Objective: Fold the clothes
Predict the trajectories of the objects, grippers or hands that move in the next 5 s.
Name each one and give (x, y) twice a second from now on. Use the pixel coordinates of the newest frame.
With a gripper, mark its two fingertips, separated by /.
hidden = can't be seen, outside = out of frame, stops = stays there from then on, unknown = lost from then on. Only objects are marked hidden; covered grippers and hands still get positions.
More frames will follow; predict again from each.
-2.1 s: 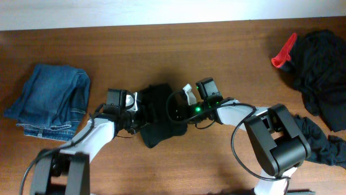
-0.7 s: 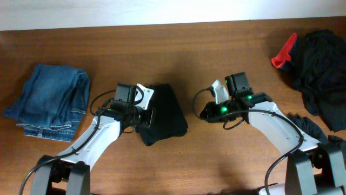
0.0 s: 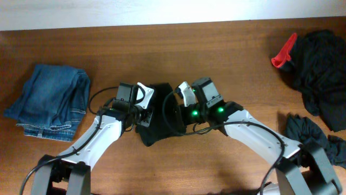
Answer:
folded black garment: (161, 114) (158, 114) (157, 114) (163, 114) (165, 114) (165, 114) (167, 113) (169, 111) (168, 111) (168, 111) (172, 112)
robot's left gripper: (150, 110)/(152, 111) (144, 89)/(150, 91) (142, 95)/(148, 97) (145, 114)/(149, 115) (147, 99)/(155, 101) (144, 86)/(150, 88) (149, 110)/(151, 110) (152, 116)/(155, 117) (131, 93)/(152, 96) (151, 102)/(165, 102) (165, 107)/(165, 107)
robot's right gripper: (167, 117)/(167, 117) (162, 128)/(162, 128) (165, 128)/(165, 128) (178, 104)/(179, 104) (173, 99)/(182, 99) (183, 120)/(183, 120) (184, 120)/(184, 120) (187, 96)/(188, 96) (187, 114)/(198, 118) (188, 117)/(199, 121) (184, 117)/(194, 119)

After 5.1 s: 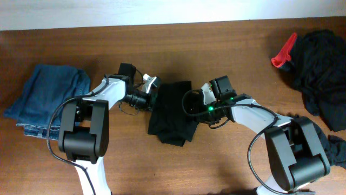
folded black garment: (173, 113) (148, 92) (94, 59) (47, 75) (46, 88) stops
robot's left gripper: (165, 107)/(166, 106) (147, 81)/(148, 81) (75, 56)/(77, 56) (41, 84)/(43, 82) (29, 117)/(36, 100) (13, 86)/(36, 70) (117, 65)/(145, 78) (111, 69)/(144, 80) stops
robot's right gripper: (185, 117)/(194, 119) (201, 112)/(211, 116) (202, 114)/(212, 118) (202, 116)/(212, 120) (203, 119)/(213, 122) (203, 116)/(213, 118) (228, 93)/(254, 91) (240, 96)/(270, 93) (233, 101)/(262, 96) (256, 114)/(291, 108) (247, 138)/(276, 136)

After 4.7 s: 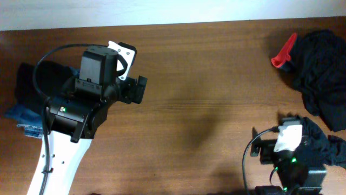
robot's left gripper: (110, 69)/(143, 80) (110, 69)/(143, 80) (110, 69)/(143, 80) (109, 73)/(142, 83) (88, 88)/(121, 92) (88, 123)/(119, 125) (92, 132)/(121, 133) (89, 130)/(119, 131) stops
robot's right gripper: (254, 130)/(286, 128) (241, 139)/(269, 136) (239, 139)/(266, 136) stops

